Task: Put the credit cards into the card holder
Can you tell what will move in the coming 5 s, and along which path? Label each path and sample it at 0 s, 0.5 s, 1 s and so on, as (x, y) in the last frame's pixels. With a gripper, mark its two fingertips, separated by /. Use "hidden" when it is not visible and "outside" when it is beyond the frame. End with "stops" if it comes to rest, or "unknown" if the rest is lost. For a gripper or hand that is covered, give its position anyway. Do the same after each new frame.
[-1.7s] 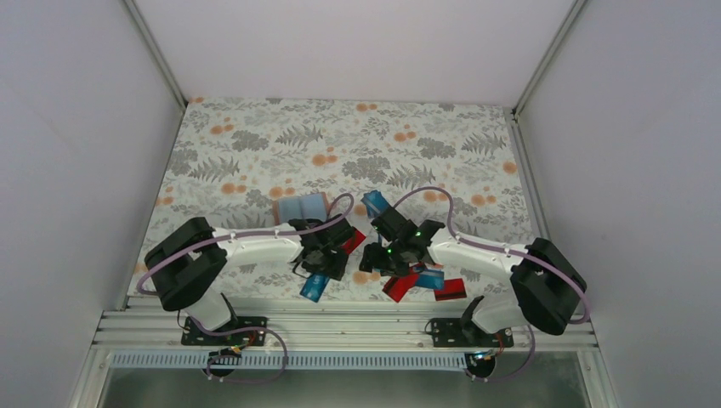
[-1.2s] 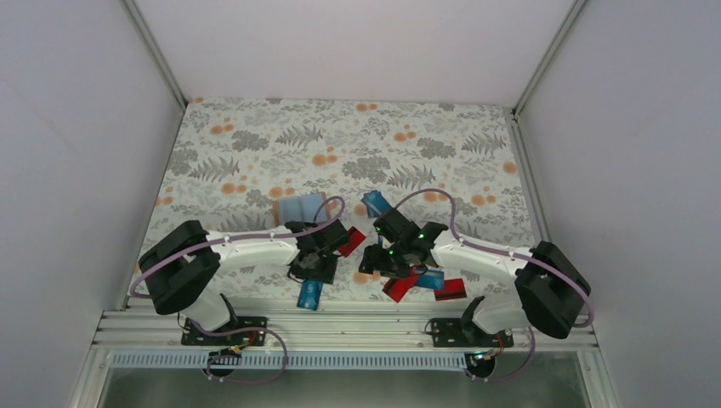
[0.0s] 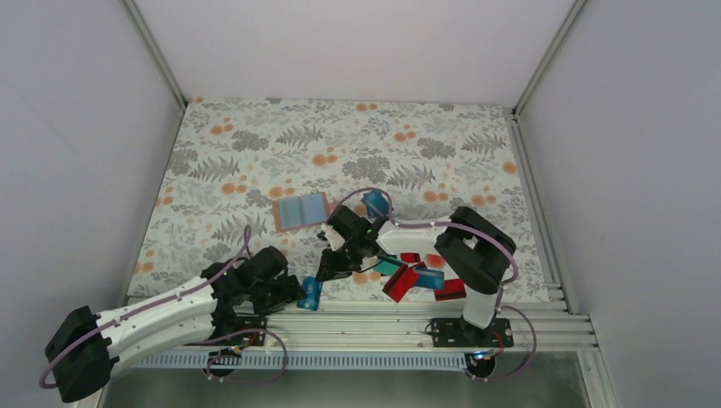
blue credit card: (310, 293) (310, 294) (311, 294) (313, 295) (316, 295) (316, 285) (305, 221) (293, 191) (289, 193) (292, 207) (293, 209)
robot's left gripper: (282, 306)/(305, 296) (293, 306)/(309, 296) (300, 302)/(311, 296) (304, 299)/(312, 295) (309, 291)/(314, 288) (312, 284)/(313, 283) (303, 218)/(303, 218) (289, 186)/(289, 186) (285, 188)/(285, 188) (288, 203)/(288, 203) (289, 205)/(289, 205)
robot's right gripper: (317, 280)/(321, 279) (319, 282)/(322, 282) (319, 282)/(322, 282) (319, 282)/(322, 282) (321, 283)/(323, 283) (322, 282)/(324, 282) (331, 238)/(336, 239) (312, 199)/(317, 200) (323, 200)/(327, 201) (328, 206)/(331, 207) (328, 207)/(331, 208)

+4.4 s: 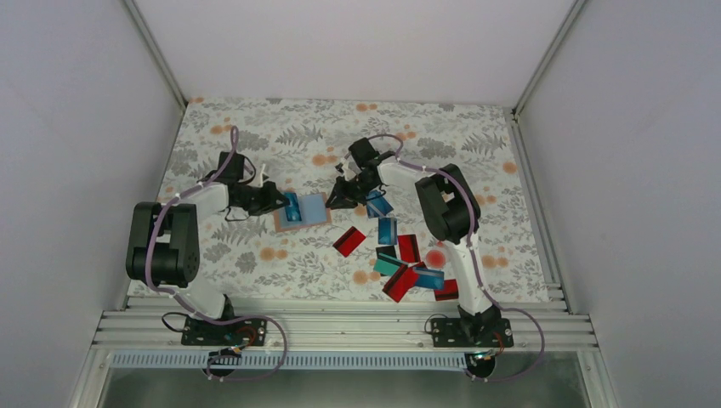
blue credit card: (292, 206) (293, 210) (295, 208) (297, 209) (299, 212) (302, 211) (304, 209) (306, 208) stops
robot's left gripper: (288, 202)/(288, 202) (289, 205)/(289, 205) (291, 204)/(291, 204) (291, 204)/(292, 204) (297, 211)/(297, 210) (298, 207)/(299, 207) (301, 204)/(301, 204) (303, 204)/(303, 204) (306, 205)/(308, 204) (303, 205)/(312, 199) (302, 205)/(315, 200)

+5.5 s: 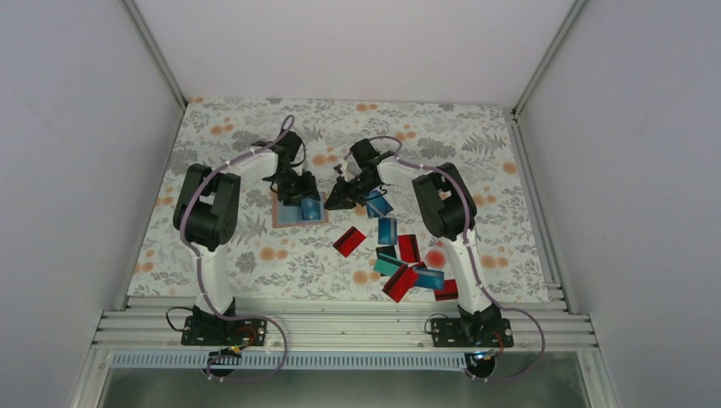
robot's left gripper: (303, 204)/(319, 199) (304, 205)/(325, 198) (294, 210)/(325, 205) (305, 213)/(325, 213) (304, 215)/(326, 215) (307, 213)/(330, 214) (313, 213)/(328, 214) (312, 209)/(326, 209) (305, 208)/(321, 208) (287, 208)/(304, 206) (265, 213)/(285, 208)

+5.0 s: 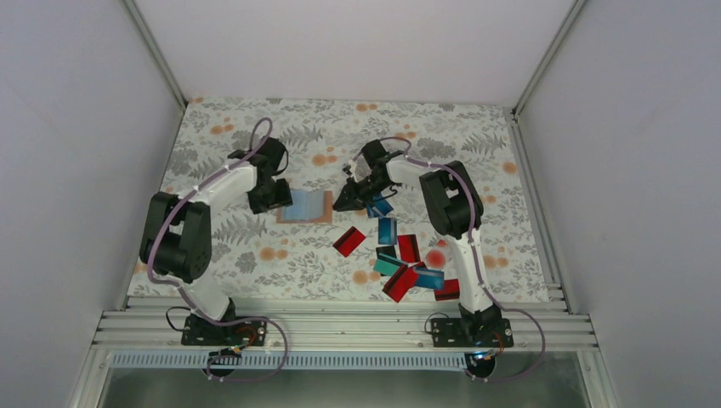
robot's left gripper: (267, 209)/(287, 204) (285, 206)/(305, 204) (281, 197)/(303, 196) (311, 209)/(333, 210) (289, 211)/(312, 211) (284, 211)/(306, 209) (286, 211)/(308, 210) (284, 211)/(307, 210) (290, 206)/(313, 207) (288, 203)/(310, 203) (290, 201)/(312, 201)
robot's right gripper: (336, 208)/(338, 209) (336, 201)/(342, 204) (325, 144)/(346, 160) (346, 87)/(360, 123) (352, 84)/(364, 124) (356, 90)/(366, 131) (358, 90)/(367, 131) (360, 85)/(369, 126) (360, 90)/(370, 130) (364, 153)/(384, 183) (372, 163)/(393, 190)

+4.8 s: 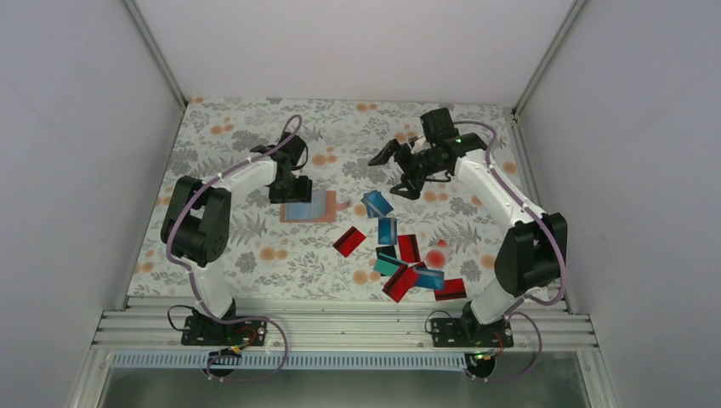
tan card holder with light blue sleeves: (308, 206) (308, 206) (312, 206) (319, 205) (325, 204) stops
robot's left gripper: (287, 201)/(309, 200) (290, 205)/(312, 205) (293, 204)/(315, 203) (302, 204)/(323, 203) (312, 201)/(333, 201) (309, 199)/(331, 199) (300, 202)/(321, 201) (304, 202)/(324, 201) (307, 205)/(327, 203) (309, 203)/(329, 202) (317, 202)/(336, 201)
robot's right gripper: (370, 163)/(392, 190) (375, 162)/(397, 190) (377, 156)/(398, 184) (377, 157)/(399, 184) (377, 157)/(399, 184) (376, 162)/(396, 186) (351, 189)/(369, 199) (340, 197)/(351, 200) (346, 209)/(347, 209) stops

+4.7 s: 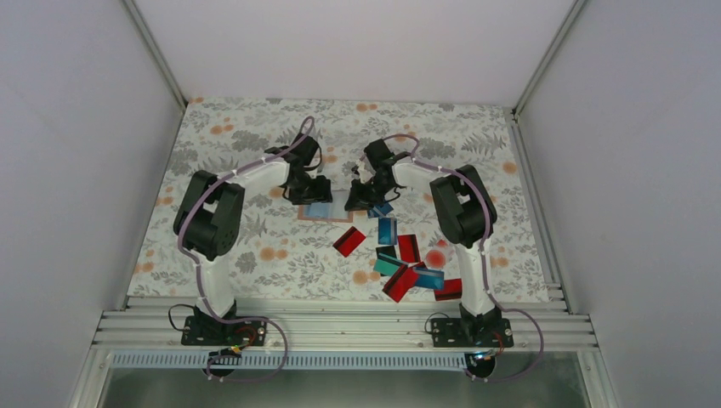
tan card holder with light blue sleeves: (326, 204) (326, 205) (329, 204) (347, 204) (367, 204) (380, 206) (381, 206) (372, 206) (351, 203) (335, 198) (336, 198)
blue credit card: (379, 204) (379, 204) (379, 204) (391, 204) (404, 203) hidden (418, 200) (412, 200) stops
blue credit card: (388, 231) (388, 231) (388, 231) (390, 231) (397, 232) (407, 234) stops
robot's left gripper: (312, 202)/(332, 201) (322, 199)/(341, 198) (330, 198)/(349, 197) (342, 196)/(360, 194) (362, 196)/(378, 194) (378, 193)/(392, 191) (394, 196)/(408, 195) (392, 206)/(407, 205) (352, 199)/(368, 196) (357, 198)/(374, 196) (365, 208)/(382, 209)
robot's right gripper: (346, 209)/(347, 210) (346, 209)/(347, 210) (345, 205)/(352, 208) (357, 201)/(369, 206) (370, 200)/(390, 208) (396, 201)/(414, 210) (415, 203)/(430, 210) (417, 205)/(430, 213) (410, 206)/(423, 215) (410, 211)/(423, 220) (406, 240)/(420, 251)

